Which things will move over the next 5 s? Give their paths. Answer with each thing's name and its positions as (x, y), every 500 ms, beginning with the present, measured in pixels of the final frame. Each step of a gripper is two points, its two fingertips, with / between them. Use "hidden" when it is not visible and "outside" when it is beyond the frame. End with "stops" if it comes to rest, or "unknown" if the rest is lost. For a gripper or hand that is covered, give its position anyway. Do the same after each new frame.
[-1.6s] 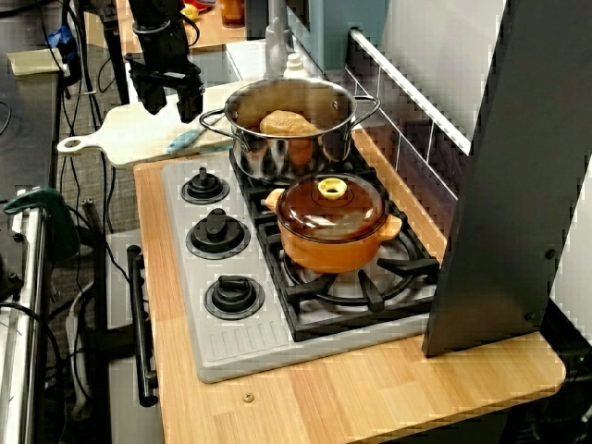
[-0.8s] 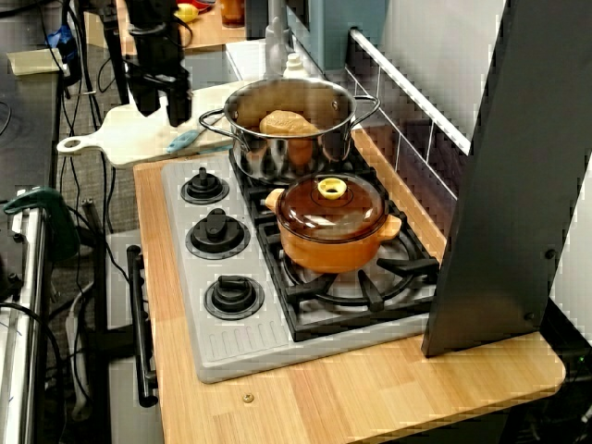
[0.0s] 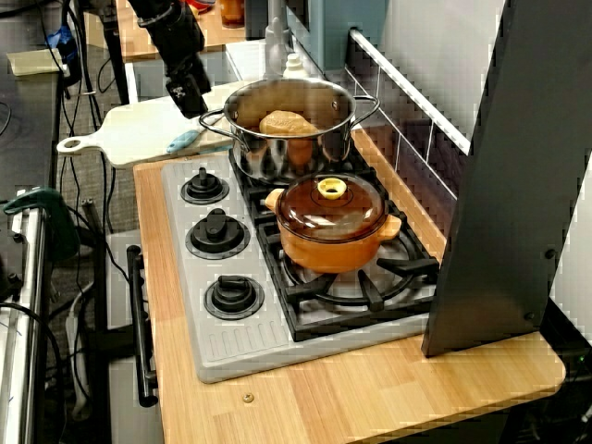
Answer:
black robot gripper: (204, 92)/(192, 116) (213, 80)/(194, 102) (217, 65)/(190, 85) (213, 46)/(177, 65) (233, 47)/(196, 66) (257, 46)/(220, 66) (272, 34)/(237, 53) (284, 41)/(252, 60) (298, 41)/(267, 60) (304, 49)/(274, 68) (308, 58)/(279, 77)

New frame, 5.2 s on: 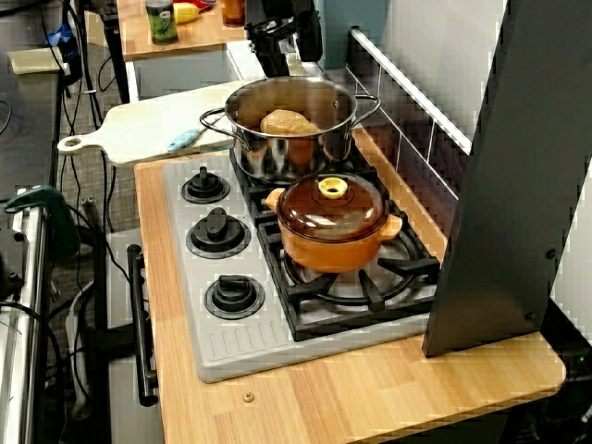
small white bottle: (296, 80) (296, 80) (297, 80) (299, 80) hidden hidden (292, 74) (288, 73) (281, 76) (273, 81) (268, 84)
black robot gripper: (310, 60)/(280, 79) (314, 75)/(283, 90) (317, 86)/(284, 98) (320, 85)/(287, 98) (309, 96)/(296, 111) (297, 80)/(291, 96) (282, 71)/(279, 89) (263, 68)/(258, 88) (250, 70)/(245, 90) (239, 71)/(234, 91) (222, 70)/(217, 90)

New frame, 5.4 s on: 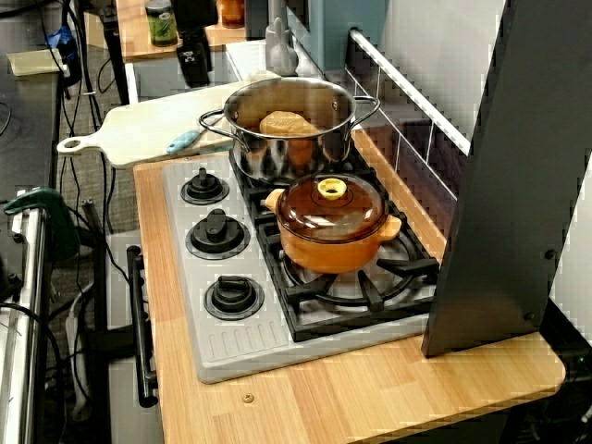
black robot gripper: (199, 67)/(197, 86) (180, 82)/(193, 100) (162, 98)/(189, 115) (159, 107)/(187, 122) (158, 125)/(187, 140) (166, 129)/(186, 141) (173, 134)/(185, 143) (171, 136)/(183, 144) (163, 134)/(184, 146) (160, 132)/(188, 146) (163, 130)/(191, 145)

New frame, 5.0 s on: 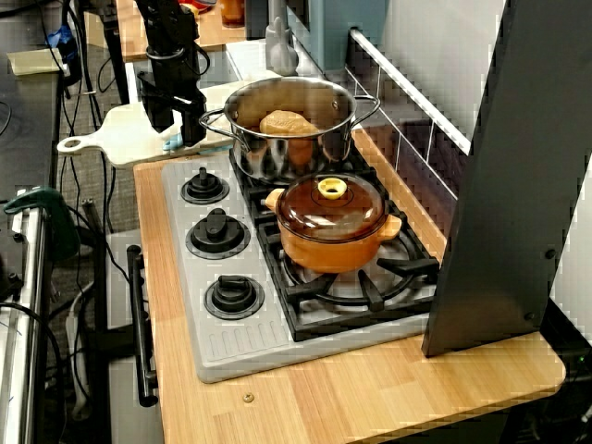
knife with blue handle: (200, 130) (200, 130) (200, 130) (199, 129) (197, 123) (194, 109) (192, 96) (193, 83) (190, 68) (182, 54) (176, 43)
black robot gripper: (163, 130)/(191, 145) (164, 133)/(191, 148) (166, 136)/(191, 151) (168, 135)/(186, 147) (167, 129)/(182, 139) (164, 113)/(179, 123) (161, 97)/(177, 107) (161, 82)/(178, 92) (157, 66)/(175, 76) (149, 51)/(167, 61) (143, 36)/(160, 46)

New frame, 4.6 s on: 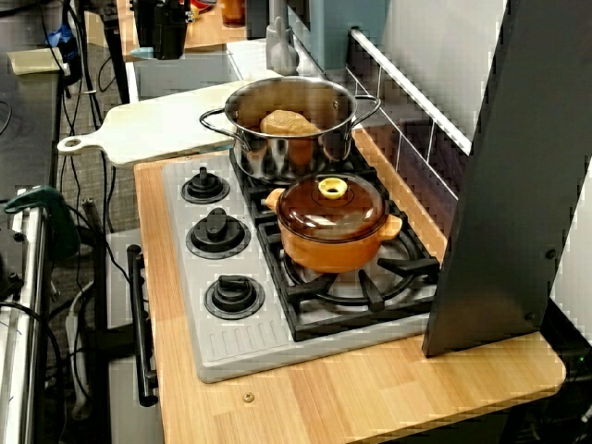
knife with blue handle: (181, 52) (174, 41) (172, 33) (178, 41) (184, 51) (185, 57) (211, 69) (246, 87) (197, 79) (170, 74) (204, 87)
black robot gripper: (148, 48)/(166, 58) (142, 33)/(159, 43) (141, 22)/(157, 33) (148, 26)/(163, 37) (154, 33)/(168, 46) (156, 38)/(169, 51) (186, 48)/(200, 63) (222, 68)/(237, 83) (170, 57)/(183, 72) (140, 53)/(153, 67) (177, 67)/(191, 80)

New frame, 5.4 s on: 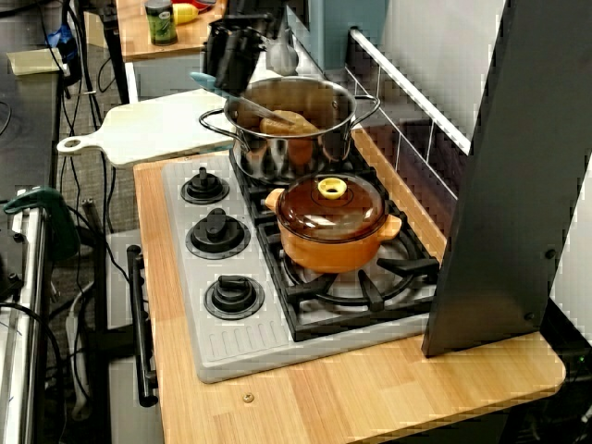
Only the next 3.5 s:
knife with blue handle: (239, 99) (257, 106) (266, 113) (268, 117) (256, 117) (249, 111) (242, 105) (237, 100)
black robot gripper: (214, 80)/(228, 93) (233, 88)/(249, 102) (242, 95)/(259, 109) (245, 100)/(261, 114) (233, 99)/(248, 113) (225, 93)/(241, 107) (218, 87)/(233, 100) (212, 82)/(227, 95)

